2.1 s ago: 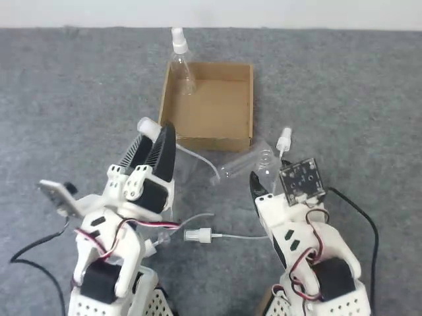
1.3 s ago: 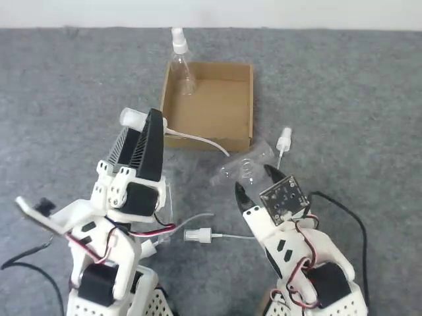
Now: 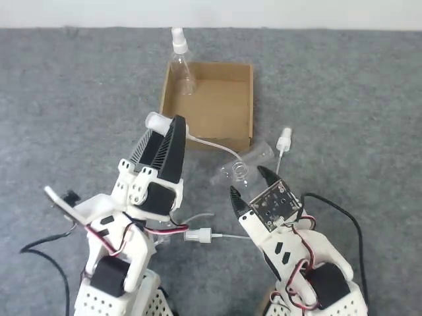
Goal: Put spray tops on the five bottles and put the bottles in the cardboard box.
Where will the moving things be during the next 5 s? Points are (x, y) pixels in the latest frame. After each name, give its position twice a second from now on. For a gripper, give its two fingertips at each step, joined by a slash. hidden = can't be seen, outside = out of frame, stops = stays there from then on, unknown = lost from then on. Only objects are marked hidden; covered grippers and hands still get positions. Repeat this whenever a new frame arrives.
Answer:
white spray top with tube: (174, 130) (174, 130) (173, 130) (174, 131) (173, 135) (172, 137) (170, 137) (169, 137) (180, 140) (206, 156) (214, 162)
clear plastic bottle: (249, 185) (249, 185) (250, 185) (252, 184) (253, 183) (252, 183) (251, 184) (250, 184) (242, 188) (235, 190) (233, 187)
left gripper: (153, 127)/(179, 115) (152, 127)/(178, 115) (152, 128)/(178, 116) (152, 128)/(178, 116) (153, 131)/(178, 120) (152, 133)/(177, 122) (151, 133)/(176, 122) (150, 132)/(175, 122) (163, 134)/(187, 124) (191, 144)/(215, 143) (201, 150)/(225, 150)
right gripper: (231, 186)/(257, 166) (232, 186)/(258, 166) (233, 186)/(258, 166) (235, 184)/(261, 165) (236, 183)/(263, 164) (235, 183)/(262, 164) (234, 183)/(260, 164) (233, 184)/(259, 165) (224, 188)/(249, 169) (217, 192)/(242, 170) (214, 189)/(238, 163)

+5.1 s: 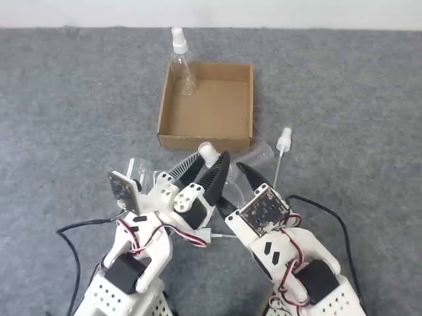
white spray top with tube: (216, 163) (216, 163) (216, 163) (218, 165) (222, 166) (230, 156) (239, 152) (245, 146) (251, 140) (249, 130) (248, 120)
clear plastic bottle: (232, 186) (232, 186) (231, 186) (232, 187) (236, 186) (243, 181) (250, 176) (255, 171) (260, 166) (259, 157) (258, 147)
left gripper: (203, 151)/(227, 151) (199, 148)/(225, 151) (196, 146)/(224, 151) (204, 150)/(224, 156) (211, 157)/(231, 164) (206, 156)/(236, 167) (203, 160)/(234, 171) (199, 160)/(231, 171) (196, 161)/(228, 171) stops
right gripper: (213, 188)/(237, 162) (213, 188)/(236, 162) (212, 188)/(236, 162) (214, 189)/(237, 164) (218, 189)/(240, 163) (225, 182)/(250, 158) (232, 173)/(258, 152) (235, 164)/(263, 147) (239, 155)/(268, 141) (238, 148)/(267, 133) (237, 140)/(267, 125)

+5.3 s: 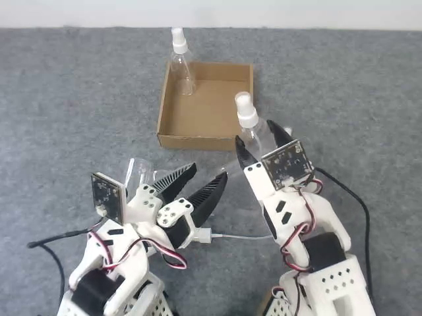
white spray top with tube: (247, 115) (228, 97) (200, 104) (199, 120) (201, 124) (211, 123) (224, 122) (224, 124) (222, 119) (214, 106) (199, 94)
clear plastic bottle: (258, 142) (239, 126) (208, 125) (196, 125) (195, 126) (204, 123) (218, 124) (220, 128) (218, 123) (211, 113) (200, 107)
left gripper: (195, 163)/(227, 172) (195, 162)/(224, 173) (189, 151)/(216, 161) (180, 137)/(210, 141) (180, 137)/(210, 142) (164, 131)/(194, 134) (122, 127)/(152, 122) (86, 139)/(113, 125) (69, 147)/(94, 130) (66, 148)/(90, 131) (63, 149)/(87, 131)
right gripper: (237, 135)/(267, 120) (215, 120)/(248, 102) (185, 126)/(217, 102) (178, 134)/(209, 108) (178, 136)/(210, 110) (187, 133)/(219, 109) (201, 131)/(231, 110) (202, 135)/(231, 115) (200, 130)/(230, 109) (193, 118)/(224, 98) (183, 108)/(212, 91)

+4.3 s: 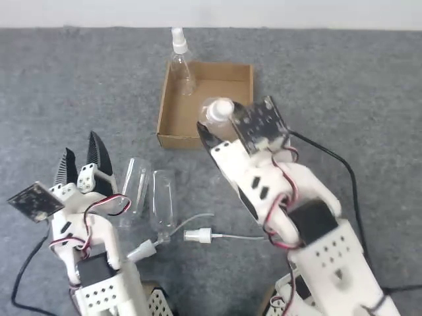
white spray top with tube: (220, 111) (205, 99) (190, 87) (178, 78) (177, 77) (175, 77) (179, 69) stops
clear plastic bottle: (215, 116) (205, 110) (194, 104) (186, 99) (184, 99) (182, 99) (185, 94) stops
left gripper: (67, 147)/(92, 130) (64, 148)/(89, 131) (61, 149)/(86, 132) (59, 150)/(83, 132) stops
right gripper: (197, 122)/(229, 101) (187, 112)/(217, 94) (177, 103)/(205, 87) (169, 95)/(195, 81) (168, 94)/(194, 81) (166, 94)/(192, 82) (170, 87)/(197, 76) (169, 85)/(198, 75) (165, 85)/(196, 74) stops

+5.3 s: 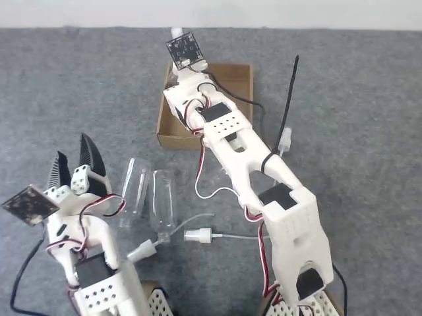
right gripper: (165, 85)/(197, 74) (169, 94)/(200, 82) (172, 102)/(204, 89) (177, 111)/(208, 96) (184, 118)/(214, 101) (192, 125)/(220, 106) (203, 142)/(227, 119) (214, 160)/(234, 135) (226, 179)/(241, 150) (228, 183)/(240, 152) (229, 183)/(236, 151)

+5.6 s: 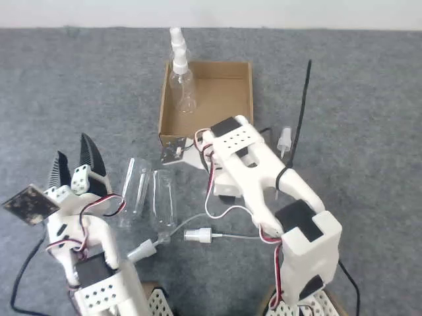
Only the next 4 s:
right gripper: (229, 182)/(233, 150) (231, 181)/(231, 153) (233, 180)/(229, 157) (235, 178)/(228, 159) (234, 180)/(228, 160) (227, 182)/(225, 160) (215, 181)/(227, 161) (212, 176)/(237, 157) (215, 170)/(246, 151)

